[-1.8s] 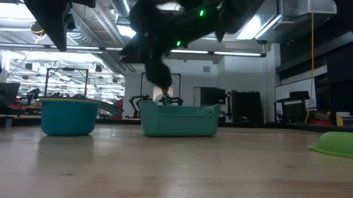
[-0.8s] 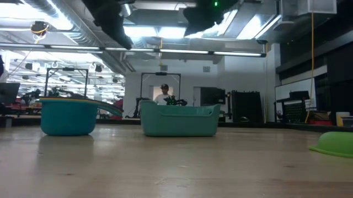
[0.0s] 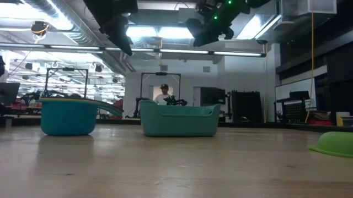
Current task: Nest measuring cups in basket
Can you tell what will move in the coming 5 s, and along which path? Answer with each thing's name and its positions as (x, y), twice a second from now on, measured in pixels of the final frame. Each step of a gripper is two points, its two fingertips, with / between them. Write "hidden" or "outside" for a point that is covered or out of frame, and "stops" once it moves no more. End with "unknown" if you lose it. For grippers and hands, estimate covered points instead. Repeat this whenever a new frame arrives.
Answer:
robot's left gripper: (130, 53)/(131, 54) (129, 54)/(131, 55) (129, 54)/(131, 55) (129, 54)/(131, 55) (129, 54)/(131, 55) (130, 54)/(132, 55) (141, 50)/(143, 50) (166, 67)/(169, 66) (160, 102)/(164, 101) (157, 114)/(161, 112) (158, 119)/(162, 117)
robot's right gripper: (194, 46)/(197, 46) (193, 52)/(199, 55) (187, 85)/(192, 92) (181, 101)/(185, 108) (175, 112)/(180, 119) (172, 113)/(177, 120) (171, 112)/(176, 119) (177, 99)/(180, 107) (177, 96)/(180, 104) (174, 95)/(177, 103) (174, 94)/(176, 102)

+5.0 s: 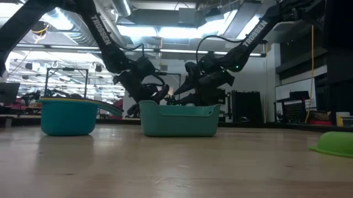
red measuring cup: hidden hidden hidden hidden (163, 27) (169, 12) (171, 3) (170, 1) (169, 1) (169, 2) (170, 5)
robot's left gripper: (158, 119)/(162, 117) (158, 119)/(159, 119) (161, 113)/(162, 113) (164, 65)/(164, 65) (158, 27)/(158, 27) (164, 13)/(164, 13) (168, 0)/outside outside outside outside (166, 0)/outside
robot's right gripper: (174, 94)/(176, 102) (175, 72)/(176, 80) (197, 54)/(200, 58) (198, 71)/(201, 75) (179, 41)/(180, 47) (175, 24)/(178, 31) (175, 3)/(178, 10) (172, 1)/(176, 8) outside/(168, 2) (168, 2)/(168, 3) (166, 7)/(166, 7)

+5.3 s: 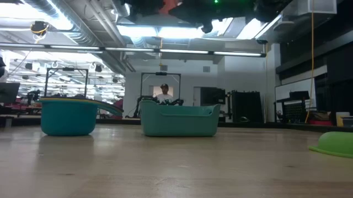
red measuring cup: (170, 6) (178, 25) (197, 60) (191, 64) (184, 67) (180, 62) (175, 57) (174, 55) (173, 54) (163, 54) (125, 63)
robot's left gripper: (166, 9)/(169, 6) (162, 27)/(166, 25) (160, 37)/(162, 35) (164, 24)/(161, 24) (164, 13)/(160, 14) (163, 45)/(158, 48) (163, 64)/(158, 67) (161, 65)/(160, 65) (159, 63)/(159, 63) (152, 53)/(152, 53) (105, 67)/(105, 67)
robot's right gripper: (168, 13)/(168, 13) (187, 39)/(187, 39) (208, 61)/(208, 61) (212, 52)/(212, 52) (206, 49)/(206, 49) (199, 38)/(199, 38) (199, 36)/(199, 36) (197, 37)/(197, 38) (194, 38)/(194, 43) (196, 34)/(195, 40) (198, 59)/(199, 64)

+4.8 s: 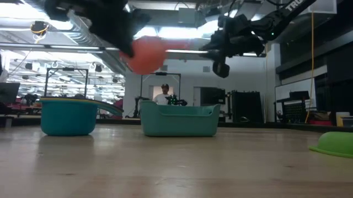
red measuring cup: (149, 54) (89, 77) (81, 79) (79, 84) (76, 90) (72, 104) (72, 107) stops
robot's left gripper: (134, 56)/(134, 56) (73, 76)/(73, 76) (64, 75)/(63, 75) (61, 82)/(61, 82) (59, 90)/(57, 90) (64, 90)/(54, 89) (98, 69)/(90, 70) (131, 68)/(127, 69) (128, 65)/(124, 65) (66, 29)/(56, 17) (49, 27)/(38, 13)
robot's right gripper: (198, 50)/(198, 55) (196, 57)/(196, 61) (193, 52)/(193, 57) (193, 52)/(193, 57) (193, 52)/(193, 57) (193, 52)/(193, 57) (192, 47)/(191, 52) (237, 32)/(238, 39) (278, 36)/(277, 42) (271, 23)/(270, 30) (269, 21)/(268, 28)

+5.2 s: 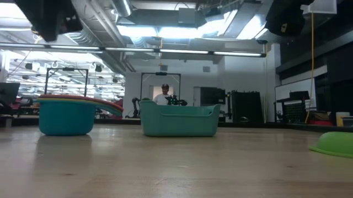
robot's left gripper: (52, 42)/(39, 24) outside outside outside outside outside outside outside outside outside outside

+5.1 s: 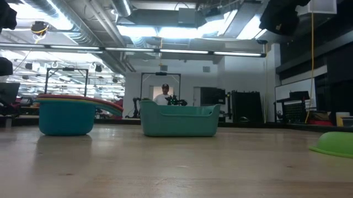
blue measuring cup: hidden (11, 83) (52, 53) (105, 54) (129, 42) (148, 32) (151, 35) (154, 38) (155, 43) (157, 50) (141, 42)
robot's left gripper: outside (21, 98)/outside (93, 60)/(73, 55) (143, 53)/(131, 48) (179, 35)/(170, 21) (195, 8)/outside (196, 6)/outside (197, 6)/outside (193, 17)/(185, 0) (156, 30)/(147, 16) outside
robot's right gripper: (263, 22)/(262, 28) (244, 3)/(242, 10) (226, 16)/(222, 22) outside (200, 6)/(195, 8) outside outside outside (190, 1)/(189, 1) (193, 1)/(192, 2) (170, 1)/(170, 2)

